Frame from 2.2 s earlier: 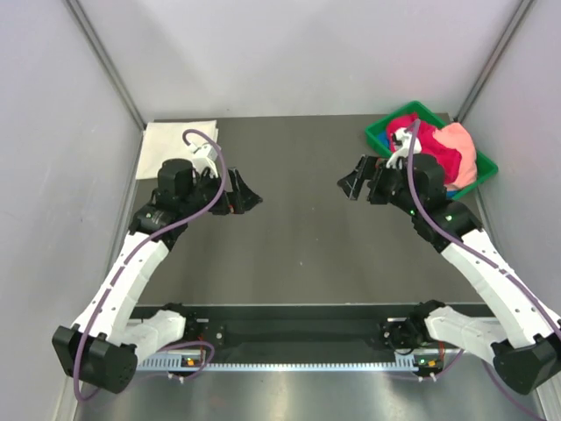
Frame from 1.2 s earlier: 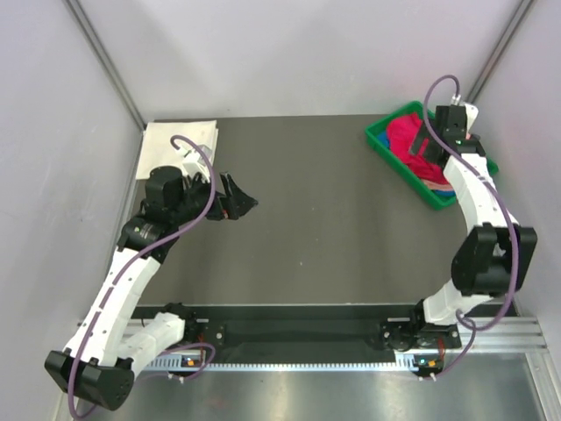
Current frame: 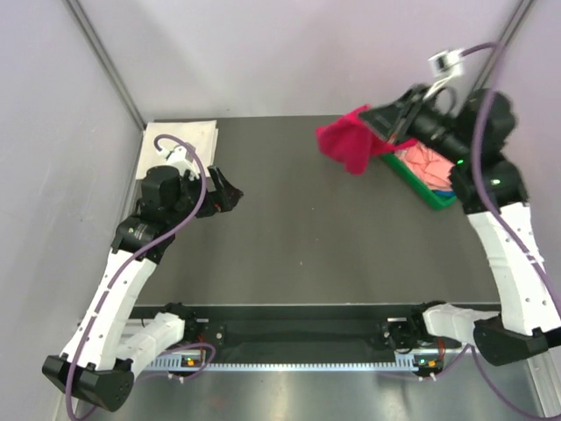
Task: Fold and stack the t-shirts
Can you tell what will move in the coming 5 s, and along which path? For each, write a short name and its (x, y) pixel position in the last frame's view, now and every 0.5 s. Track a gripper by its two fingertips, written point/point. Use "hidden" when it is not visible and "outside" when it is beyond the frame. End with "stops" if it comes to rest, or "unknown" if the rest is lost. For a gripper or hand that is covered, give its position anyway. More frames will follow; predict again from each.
red t-shirt: (361, 139) (342, 179) (337, 189) (337, 189) (336, 189) (327, 196) (328, 216) (335, 227) (337, 226) (358, 220) (348, 224)
robot's left gripper: (215, 198)/(241, 193) (222, 212)/(246, 206) (272, 228)/(292, 227) (280, 245)/(298, 245) (290, 246)/(290, 246) (260, 215)/(260, 215) (226, 222)/(240, 221) (303, 238)/(319, 240) (328, 244)/(344, 245) (317, 231)/(317, 231) (254, 218)/(254, 218)
robot's right gripper: (357, 113)/(357, 113) (332, 207)/(349, 207) (383, 168)/(396, 175) (378, 154)/(388, 162) (378, 158)/(380, 160) (392, 142)/(392, 142) (395, 209)/(395, 209) (395, 208)/(395, 208) (396, 210)/(396, 210) (412, 201)/(412, 201) (435, 182)/(435, 182)

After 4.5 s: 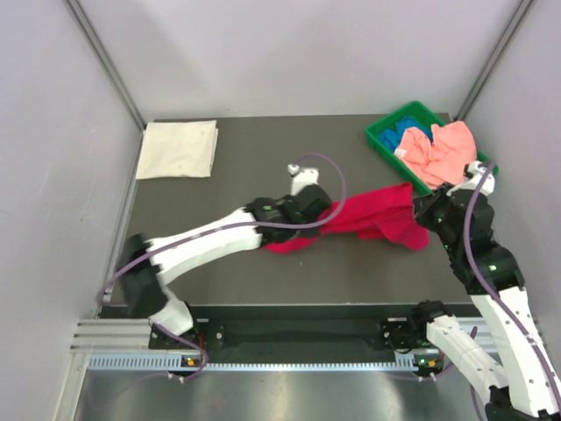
red t-shirt: (359, 219) (348, 224) (336, 229) stops
robot's left gripper: (312, 227)/(312, 227) (252, 219)/(252, 219) (247, 215)/(259, 216) (268, 215)/(282, 215) (277, 227)/(286, 230) (278, 229)/(287, 233) (270, 225)/(278, 228) (273, 225)/(278, 226) (275, 225)/(280, 226) (272, 225)/(278, 226) (275, 227)/(275, 227)
robot's right gripper: (417, 199)/(417, 199) (430, 185)/(430, 185) (387, 207)/(387, 207) (382, 202)/(382, 202) stops

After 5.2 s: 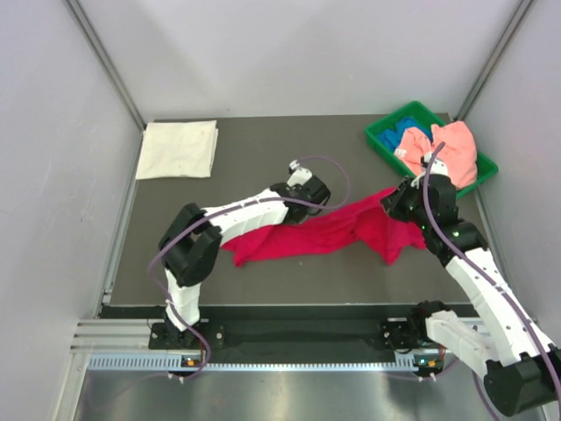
red t-shirt: (332, 228) (324, 183) (367, 223) (355, 241) (331, 139) (326, 126) (337, 184) (335, 170) (344, 110) (326, 182) (309, 197)
robot's left gripper: (277, 214)/(277, 214) (220, 128)/(220, 128) (170, 140)/(170, 140) (232, 124)/(232, 124) (207, 79)/(207, 79) (141, 69)/(141, 69) (136, 78)/(136, 78) (214, 98)/(214, 98) (177, 76)/(177, 76) (197, 183)/(197, 183) (189, 218)/(189, 218)
robot's right gripper: (383, 199)/(383, 199) (442, 112)/(442, 112) outside (423, 99)/(423, 99) (426, 34)/(426, 34) (508, 70)/(508, 70) (536, 106)/(536, 106) (415, 64)/(415, 64) (460, 45)/(460, 45) (405, 176)/(405, 176) (386, 231)/(386, 231)

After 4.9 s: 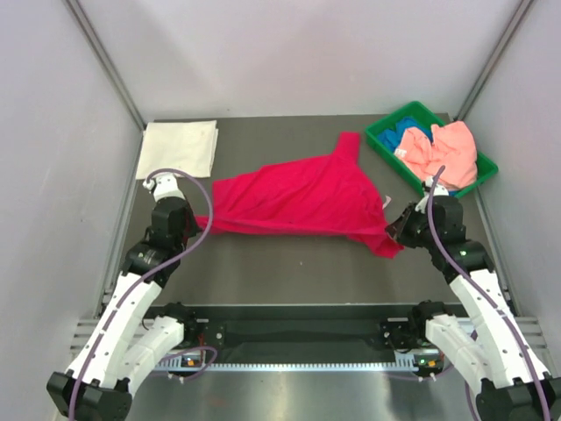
red t-shirt: (309, 200) (316, 175) (320, 193) (319, 252) (302, 249) (291, 233) (289, 226) (286, 223) (280, 220) stops
robot's left gripper: (189, 216)/(189, 216) (182, 162)/(182, 162) (107, 139)/(107, 139) (147, 143)/(147, 143) (195, 187)/(195, 187) (179, 167)/(179, 167) (176, 165)/(176, 165) (170, 161)/(170, 161) (173, 153)/(173, 153) (163, 147)/(172, 145) (164, 174)/(174, 168)
robot's right gripper: (387, 229)/(387, 229) (406, 164)/(406, 164) (503, 142)/(503, 142) (467, 118)/(467, 118) (346, 153)/(346, 153) (310, 129)/(312, 129) (325, 115)/(335, 117) (333, 131)/(340, 133) (334, 129)/(342, 129) (340, 126)/(348, 128) (358, 185)/(366, 190)

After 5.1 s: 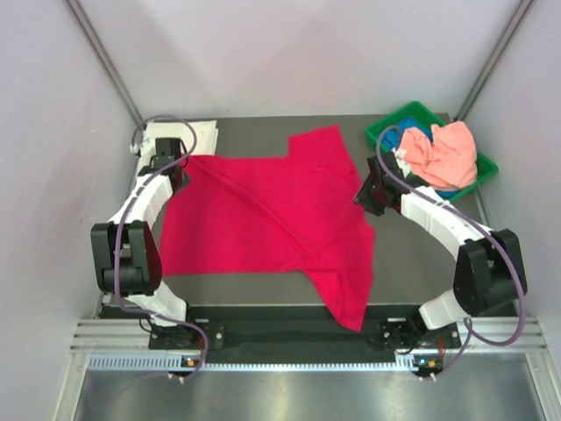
robot's left gripper: (171, 192)/(179, 185) (169, 245)/(176, 236) (157, 247)/(163, 238) (152, 248)/(158, 237) (155, 248)/(160, 235) (157, 252)/(162, 240) (157, 251)/(162, 240) (155, 252)/(159, 239) (152, 261)/(154, 248) (154, 278)/(156, 266) (149, 282)/(150, 271)
robot's right gripper: (357, 202)/(365, 207) (360, 217)/(367, 221) (360, 192)/(367, 194) (364, 205)/(372, 210) (354, 294)/(361, 299) (350, 326)/(358, 333) (354, 330)/(357, 332) (352, 302)/(352, 302) (350, 268)/(350, 268) (355, 260)/(355, 260) (357, 258)/(357, 258)

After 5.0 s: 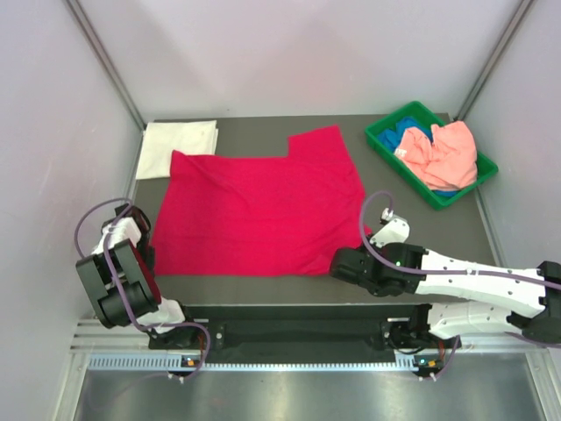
red t-shirt: (269, 210) (269, 210) (267, 209) (265, 206) (265, 196) (265, 196) (265, 195) stops
robot's left gripper: (149, 282)/(150, 271) (149, 272)/(149, 272) (139, 265)/(139, 265) (136, 264)/(136, 264) (138, 244)/(138, 244) (142, 219)/(142, 219) (150, 212)/(150, 212) (160, 205)/(160, 205) (162, 199)/(162, 199) (159, 206)/(159, 206) (156, 204)/(156, 204)
robot's right gripper: (357, 258)/(357, 258) (356, 258)/(356, 258) (361, 246)/(361, 246) (375, 241)/(375, 241) (379, 190)/(379, 190) (371, 195)/(371, 195) (377, 198)/(377, 198) (383, 200)/(383, 200) (384, 199)/(384, 199) (378, 192)/(378, 192) (373, 191)/(373, 191)

